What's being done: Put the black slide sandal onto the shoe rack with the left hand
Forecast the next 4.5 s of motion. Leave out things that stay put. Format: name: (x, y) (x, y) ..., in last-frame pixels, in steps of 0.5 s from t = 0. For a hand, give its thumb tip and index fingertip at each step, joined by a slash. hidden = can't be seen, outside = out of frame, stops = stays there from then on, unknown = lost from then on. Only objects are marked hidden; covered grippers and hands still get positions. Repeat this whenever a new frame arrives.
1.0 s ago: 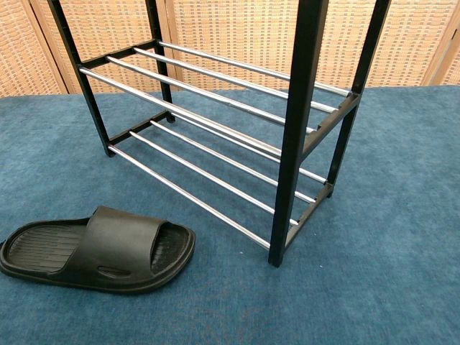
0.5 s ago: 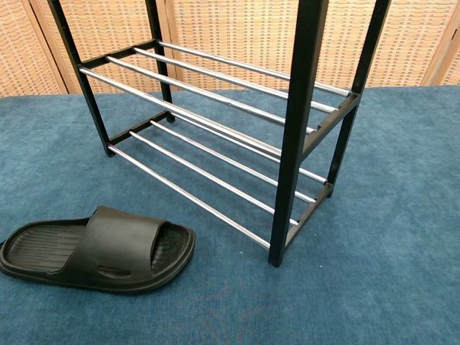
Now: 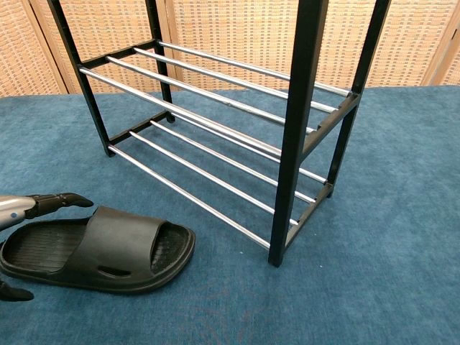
black slide sandal: (98, 252) (98, 252) (82, 235) (55, 199) (73, 152) (115, 146) (131, 139) (147, 131) (155, 137) (155, 137)
five-fingered robot hand: (33, 296)/(93, 204) (63, 293)/(112, 211) (53, 271)/(86, 203) (29, 240)/(52, 170) (58, 188)/(63, 131) (112, 174)/(104, 127) (131, 164)/(118, 122) (149, 155)/(134, 117) (149, 146)/(140, 105) (142, 160)/(146, 115)

